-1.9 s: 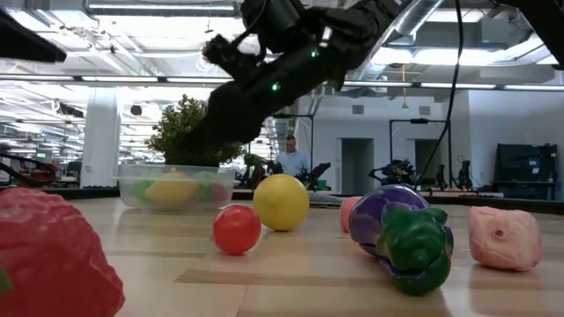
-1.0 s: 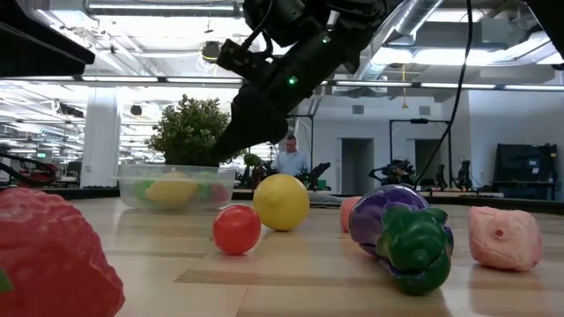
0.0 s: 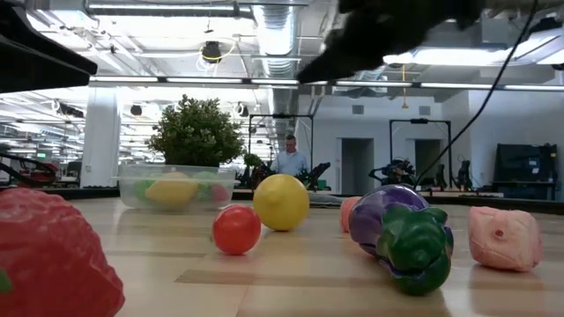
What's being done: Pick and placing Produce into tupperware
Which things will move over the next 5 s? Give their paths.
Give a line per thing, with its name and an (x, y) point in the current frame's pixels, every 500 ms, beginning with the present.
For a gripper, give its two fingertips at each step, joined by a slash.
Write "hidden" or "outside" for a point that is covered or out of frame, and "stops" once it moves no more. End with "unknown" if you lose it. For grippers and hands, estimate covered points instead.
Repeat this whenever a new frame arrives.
robot's left gripper: (96, 67)/(89, 80) (105, 69)/(101, 80) (114, 72)/(113, 82) (119, 74)/(120, 84) (119, 77)/(120, 85) (119, 77)/(120, 85) (118, 81)/(118, 90) stops
robot's right gripper: (301, 77)/(297, 81) (456, 64)/(439, 77) outside outside outside outside outside outside outside outside outside

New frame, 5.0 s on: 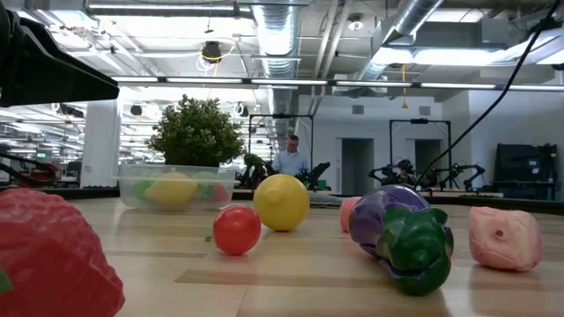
robot's right gripper: outside outside outside outside outside outside outside outside outside outside outside/(522, 197)

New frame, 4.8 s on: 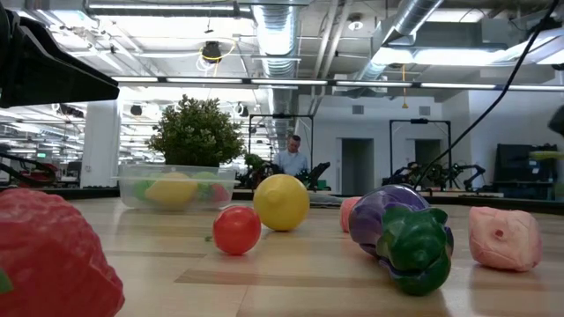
small red toy strawberry: (559, 166) (472, 161) (382, 128) (298, 93) (256, 88) (243, 88) (226, 106) (208, 124) (190, 142) (194, 158) (199, 175)
robot's left gripper: (117, 84)/(117, 94) (117, 85)/(117, 96) (114, 87)/(112, 101) (100, 80)/(94, 94) (88, 85)/(80, 100) (75, 92)/(63, 105) (72, 92)/(60, 104) (74, 89)/(62, 100) (68, 101)/(54, 113) (62, 100)/(47, 111) (62, 100)/(47, 111)
robot's right gripper: outside (486, 178)/(459, 177) (373, 132)/(367, 129) (288, 100)/(295, 94) (247, 94)/(255, 90) (235, 93)/(242, 90) (228, 80)/(233, 80) (205, 104)/(212, 102) (181, 144)/(189, 141) (192, 161)/(199, 159) (189, 160)/(197, 159)

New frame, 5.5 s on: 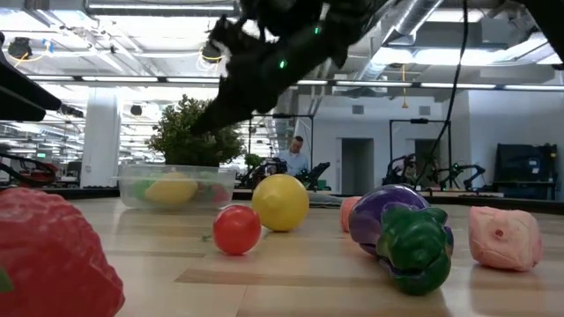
pink toy food chunk: (357, 215) (357, 215) (357, 215) (357, 215) (357, 215) (357, 215) (357, 215) (357, 215) (344, 215) stops
robot's left gripper: (60, 103)/(45, 115) (60, 104)/(44, 116) (60, 104)/(44, 116) (62, 99)/(47, 110) (76, 100)/(64, 110) (83, 99)/(74, 110) (82, 100)/(73, 111) (82, 100)/(73, 111) (82, 102)/(73, 113) stops
robot's right gripper: (193, 134)/(197, 132) (263, 113)/(258, 114) (338, 158)/(327, 155) (385, 155)/(376, 150) (411, 168)/(402, 166) (381, 164)/(374, 166) (373, 170)/(367, 173) (368, 178)/(361, 183) (355, 225)/(348, 223) (345, 223)/(339, 222) (342, 223)/(337, 222)

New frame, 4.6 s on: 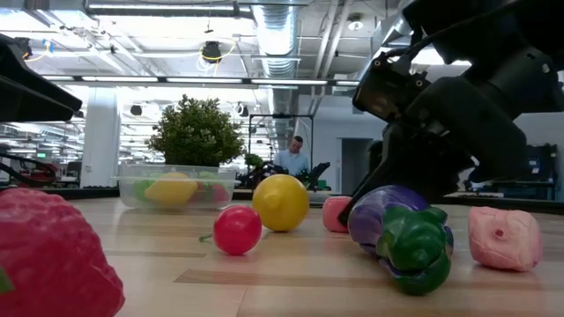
pink toy food chunk: (340, 214) (341, 213) (341, 213) (341, 213) (339, 211) (332, 186) (317, 140) (284, 100) (266, 72) (246, 63) (202, 110)
robot's right gripper: (342, 223)/(338, 222) (342, 223)/(337, 222) (340, 222)/(337, 221) (340, 222)/(337, 221) (341, 222)/(336, 220) (332, 206)/(328, 204) (316, 136)/(313, 138) (277, 106)/(279, 106) (259, 74)/(262, 77) (244, 60)/(248, 64) (190, 119)/(197, 121)

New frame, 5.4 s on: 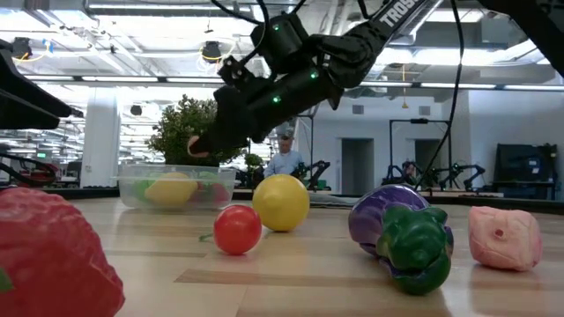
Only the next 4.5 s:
pink toy food chunk: (199, 146) (204, 160) (208, 173) stops
robot's left gripper: (72, 110)/(60, 123) (71, 111)/(59, 123) (71, 111)/(59, 123) (71, 111)/(58, 123) (70, 113)/(56, 124) (70, 112)/(56, 124) (74, 99)/(61, 109) (77, 95)/(63, 103) (78, 73)/(56, 86) (126, 78)/(85, 97)
robot's right gripper: (192, 150)/(199, 151) (201, 163)/(209, 163) (200, 162)/(211, 163) (203, 108)/(209, 112) (321, 80)/(308, 96) (414, 38)/(384, 72) (521, 76)/(468, 110) outside/(513, 167) outside/(523, 203) outside/(526, 194)

